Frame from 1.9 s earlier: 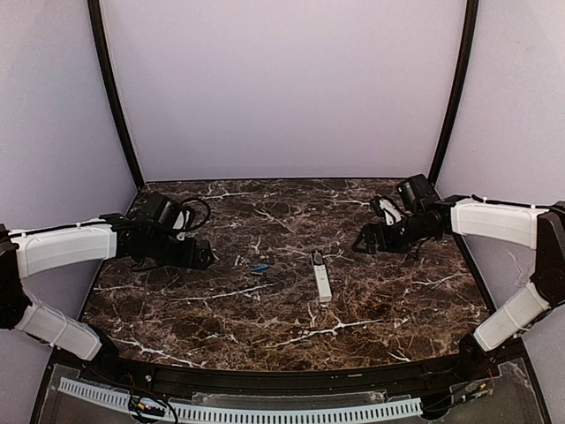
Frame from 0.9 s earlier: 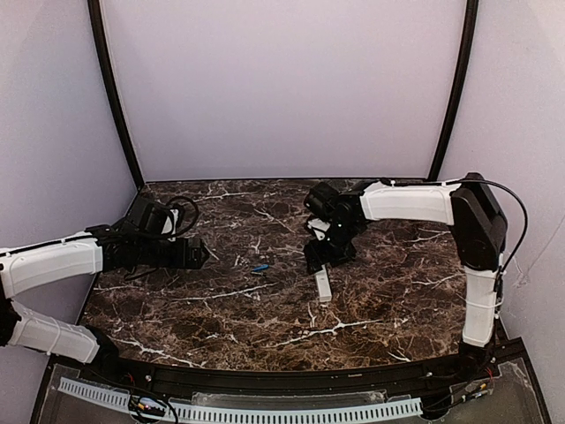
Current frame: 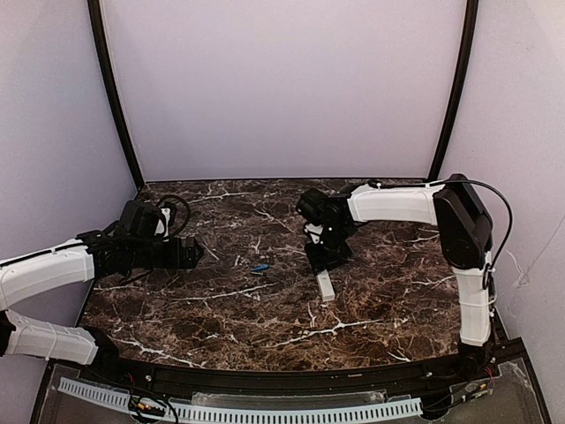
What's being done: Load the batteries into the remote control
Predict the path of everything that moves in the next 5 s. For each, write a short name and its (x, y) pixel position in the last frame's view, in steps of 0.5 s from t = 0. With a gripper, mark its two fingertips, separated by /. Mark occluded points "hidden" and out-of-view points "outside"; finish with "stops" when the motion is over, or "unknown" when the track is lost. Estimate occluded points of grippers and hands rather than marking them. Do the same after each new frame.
white remote control: (322, 277) (320, 261) (316, 222) (316, 205) (320, 209) (320, 214) (320, 215) (320, 216) (324, 214) stops
white battery cover: hidden hidden hidden (313, 211) (317, 215) (316, 220) (316, 221) (316, 222) (320, 220) stops
robot's left gripper: (171, 252)/(202, 251) (171, 253)/(203, 252) (195, 236)/(218, 237) (235, 221)/(244, 223) (286, 220)/(292, 223) (304, 218)/(307, 221) (312, 219)/(314, 220) (315, 218)/(317, 219) (318, 218)/(320, 218) stops
robot's right gripper: (315, 273)/(327, 269) (315, 274)/(324, 271) (315, 199)/(320, 200) (316, 205)/(315, 206) (322, 205)/(319, 205) (322, 210)/(317, 210) (322, 209)/(318, 210) (322, 212)/(318, 212) (325, 209)/(321, 209) (328, 207)/(324, 207) (329, 206)/(326, 206)

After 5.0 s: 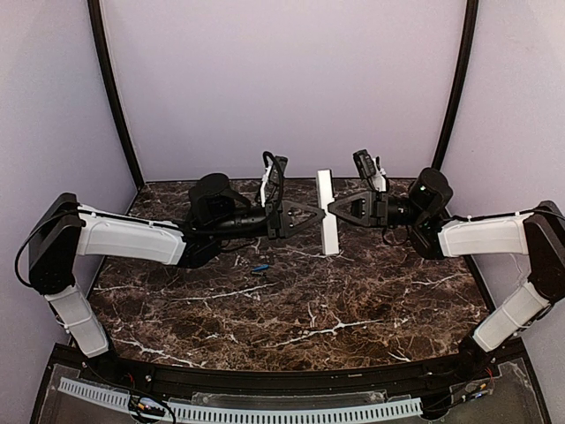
white remote control: (328, 212) (334, 199) (351, 190) (346, 191) (343, 192) (342, 193) (341, 195) (343, 193) (347, 191) (343, 199) (342, 203)
white battery cover: (324, 218) (330, 205) (346, 194) (341, 195) (338, 197) (337, 198) (336, 199) (337, 197) (341, 195) (338, 203) (337, 206)
robot's left gripper: (322, 217)/(324, 217) (303, 204)/(308, 206) (280, 214)/(297, 247) (309, 216)/(328, 250) (316, 212)/(334, 239) (321, 207)/(335, 227) (324, 210)/(337, 229) (322, 209)/(331, 220) (325, 208)/(334, 219) (325, 215)/(334, 229) (323, 221)/(332, 237)
robot's right gripper: (329, 206)/(326, 206) (335, 194)/(333, 195) (354, 183)/(352, 188) (350, 183)/(347, 189) (346, 185)/(343, 191) (345, 187)/(341, 193) (344, 189)/(340, 196) (345, 187)/(342, 194) (352, 185)/(349, 191) (349, 190)/(346, 196) (346, 195)/(343, 202)

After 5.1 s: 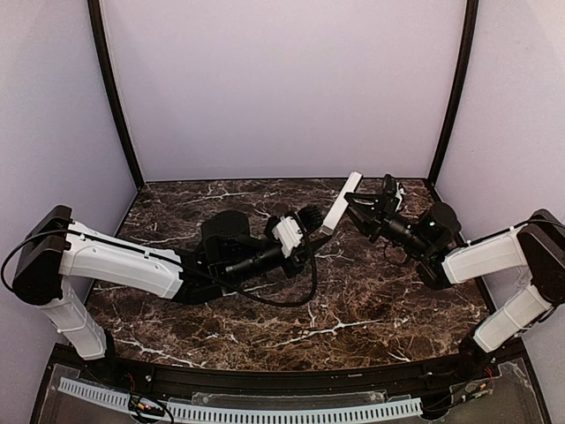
white remote control: (342, 203) (342, 202) (351, 199) (368, 194) (370, 195) (369, 198) (363, 202) (357, 203) (351, 208) (352, 205) (351, 203)
white battery cover: (336, 207) (336, 206) (308, 205) (267, 201) (226, 238) (221, 254) stops
robot's left gripper: (322, 223)/(330, 238) (320, 225)/(324, 230) (305, 219)/(305, 221) (244, 222)/(245, 222) (224, 242)/(224, 243) (215, 256)/(223, 269) (215, 220)/(243, 243) (302, 232)/(327, 251) (339, 232)/(359, 244) (334, 229)/(349, 233) (344, 226)/(352, 227)
robot's right gripper: (346, 195)/(343, 202) (346, 194)/(343, 201) (350, 194)/(347, 200) (372, 186)/(369, 192) (374, 188)/(371, 193) (374, 190)/(370, 195) (366, 195)/(363, 200) (361, 197)/(358, 201) (352, 206)/(349, 209) (353, 200)/(349, 203) (352, 198)/(347, 201)

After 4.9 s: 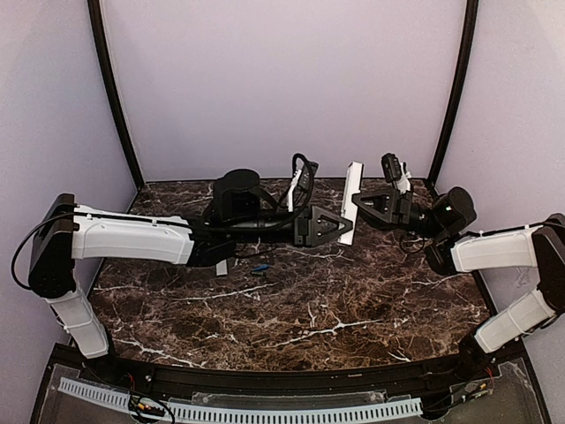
white remote control: (350, 203) (351, 203) (322, 230) (316, 289) (316, 300) stops
robot's left gripper: (344, 226)/(351, 226) (347, 227)/(351, 226) (312, 246)/(320, 251) (295, 301)/(302, 310) (297, 303)/(304, 313) (306, 302)/(313, 314) (298, 276)/(316, 297) (251, 237)/(266, 250) (253, 256)/(260, 263) (262, 258)/(267, 264) (265, 264)/(267, 266)
robot's right gripper: (352, 198)/(348, 201) (353, 198)/(347, 201) (382, 175)/(384, 179) (383, 196)/(397, 202) (385, 196)/(396, 203) (382, 198)/(390, 207) (383, 198)/(390, 206) (380, 203)/(387, 207) (377, 208)/(383, 212) stops

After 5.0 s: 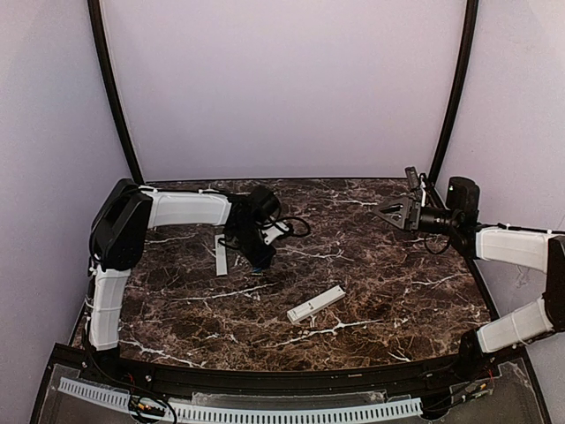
blue battery: (260, 268) (269, 254) (294, 205) (328, 209) (335, 204) (340, 211) (340, 212) (341, 213) (345, 204) (350, 195) (350, 196)
robot's left gripper: (265, 264)/(267, 267) (271, 250)/(273, 253) (300, 195)/(303, 196) (331, 197)/(333, 197) (339, 192)/(340, 192) (344, 200)/(345, 200) (346, 201)/(347, 201) (344, 201)/(351, 203) (329, 200)/(334, 202) (336, 217)/(340, 219) (341, 211)/(344, 213)
robot's right gripper: (374, 210)/(379, 214) (375, 210)/(379, 214) (372, 213)/(371, 213) (351, 216)/(349, 215) (346, 212)/(343, 211) (343, 212)/(340, 211) (342, 212)/(341, 212) (342, 212)/(341, 212) (348, 203)/(347, 203) (350, 198)/(349, 197) (351, 199)/(350, 199)

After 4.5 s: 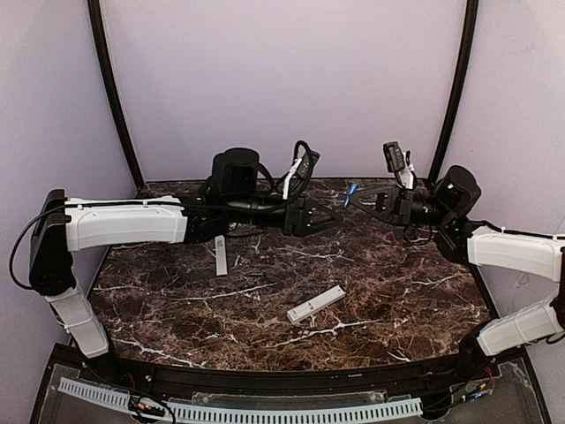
blue battery: (350, 195) (350, 196) (351, 197) (340, 213) (312, 254) (291, 293) (296, 303) (299, 310) (300, 311) (302, 312) (304, 314)
robot's left gripper: (336, 217)/(340, 220) (341, 210)/(345, 213) (345, 211)/(347, 212) (346, 210)/(347, 211) (310, 247)/(312, 248) (279, 298)/(281, 300) (285, 308)/(287, 310) (290, 312)/(292, 314) (292, 313)/(294, 315) stops
robot's right gripper: (350, 198)/(349, 197) (351, 199)/(350, 199) (351, 200)/(350, 200) (351, 202)/(349, 201) (367, 202)/(369, 204) (359, 238)/(365, 241) (350, 260)/(355, 263) (341, 278)/(345, 280) (337, 283)/(341, 285) (335, 284)/(338, 286) (334, 286)/(337, 288)

